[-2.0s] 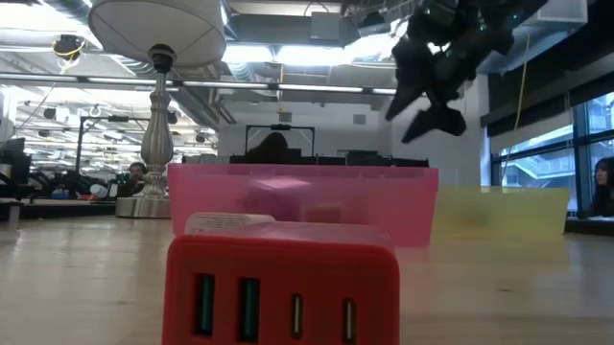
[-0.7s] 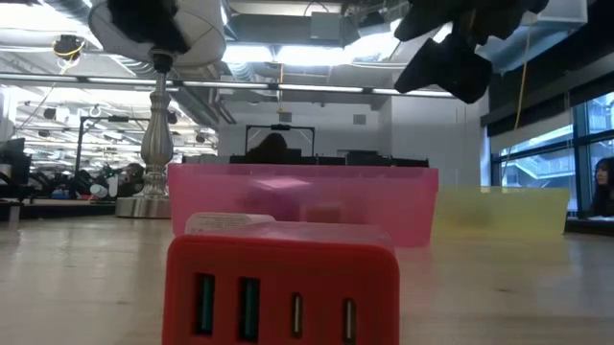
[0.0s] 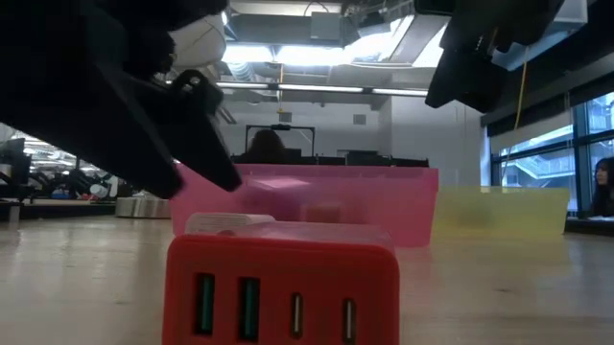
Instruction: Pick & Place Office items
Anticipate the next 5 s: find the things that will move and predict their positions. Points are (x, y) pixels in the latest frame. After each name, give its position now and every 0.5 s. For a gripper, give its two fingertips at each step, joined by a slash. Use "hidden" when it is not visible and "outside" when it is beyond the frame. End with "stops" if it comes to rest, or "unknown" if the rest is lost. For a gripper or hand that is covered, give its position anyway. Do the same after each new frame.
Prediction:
white charger: (230, 241) (234, 241) (237, 241) (270, 199) (300, 148) (315, 121) hidden hidden hidden hidden hidden
robot's left gripper: (235, 186)/(177, 188) (255, 214)/(234, 225) (253, 228)/(228, 242) (266, 213)/(254, 213) (313, 131)/(316, 126) (298, 132)/(311, 133) (264, 179)/(279, 185) (255, 187)/(276, 192) (249, 172)/(273, 173) (248, 137)/(277, 124) (163, 107)/(211, 75)
robot's right gripper: (443, 50)/(429, 104) (444, 57)/(431, 108) (444, 57)/(431, 108) (444, 57)/(431, 108) (445, 56)/(432, 108) (445, 56)/(432, 108) (443, 55)/(433, 109) (425, 65)/(420, 110) (425, 65)/(420, 110) (434, 61)/(426, 109) (465, 45)/(445, 105)

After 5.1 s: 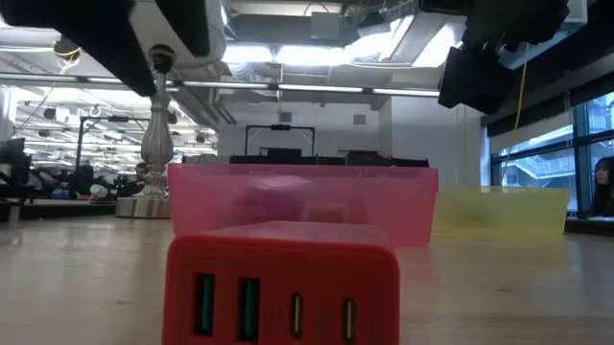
robot's left gripper: (155, 98)/(205, 61) (255, 39)/outside (342, 128)/(443, 19) (348, 80)/outside (360, 165)/(359, 127) (326, 146)/(233, 121) (311, 153)/(204, 136) (335, 136)/(285, 97) (339, 135)/(349, 64) (247, 185)/(136, 90) (288, 193)/(216, 143)
robot's right gripper: (467, 46)/(444, 104) (467, 46)/(443, 104) (447, 59)/(428, 106) (450, 61)/(425, 105) (445, 62)/(424, 106) (431, 70)/(426, 112) (423, 64)/(426, 101) stops

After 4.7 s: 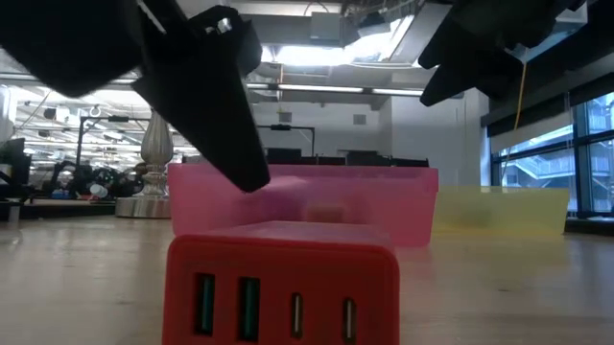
red USB charger: (281, 290) (278, 291) (278, 291) (332, 206) (328, 162) (309, 129) (294, 169) (287, 174) (285, 161) (306, 192) hidden
robot's left gripper: (255, 184)/(111, 76) (311, 257)/(270, 278) (301, 260)/(258, 299) (311, 229)/(306, 238) (307, 89)/(338, 53) (287, 121)/(320, 110) (277, 170)/(309, 167) (272, 175)/(307, 172) (265, 158)/(297, 152) (266, 159)/(292, 153) (263, 153)/(295, 143)
robot's right gripper: (422, 67)/(424, 102) (422, 66)/(423, 102) (425, 64)/(425, 102) (425, 64)/(425, 102) (424, 62)/(424, 101) (424, 62)/(424, 100) (425, 58)/(424, 98) (419, 48)/(419, 92) stops

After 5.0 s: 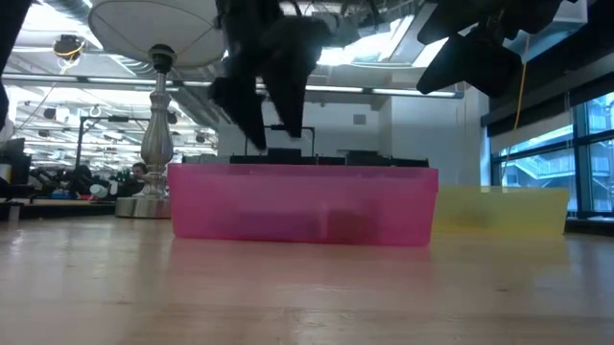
robot's left gripper: (263, 153)/(295, 143) (219, 14)/outside outside outside outside outside outside outside outside outside outside

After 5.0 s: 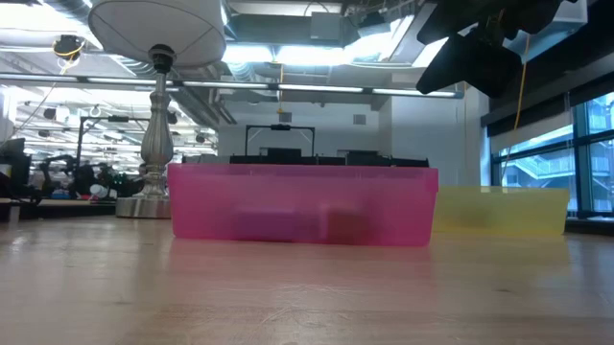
small item in clear plastic bag: hidden hidden hidden hidden (100, 98) (248, 109) (302, 148) (296, 186) hidden hidden hidden
robot's left gripper: outside outside outside outside (69, 53)/(64, 46) (249, 80)/(265, 79) (299, 134)/(316, 133) (284, 157)/(300, 159) (284, 173)/(298, 175) (284, 174)/(301, 175) (296, 134)/(317, 129)
robot's right gripper: (422, 43)/(420, 90) (422, 43)/(420, 90) (422, 43)/(420, 90) (422, 43)/(420, 90) (422, 43)/(420, 90) (422, 43)/(420, 90) (421, 40)/(419, 88) (424, 44)/(417, 87) (424, 44)/(416, 86) (379, 59)/(397, 93) (404, 51)/(407, 96)

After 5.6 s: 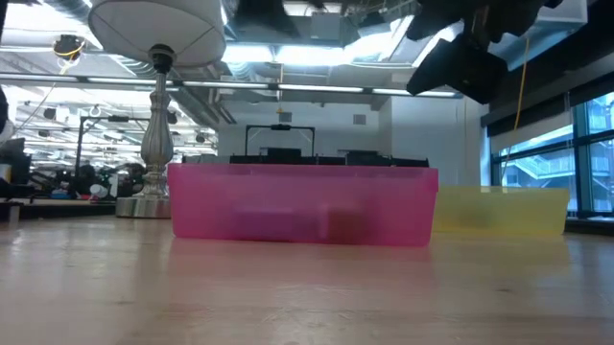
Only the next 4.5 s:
robot's left gripper: (302, 46)/(323, 20) outside outside outside outside outside stops
robot's right gripper: (412, 41)/(411, 92) (375, 14)/(392, 74) outside/(422, 9) outside outside outside outside outside outside outside

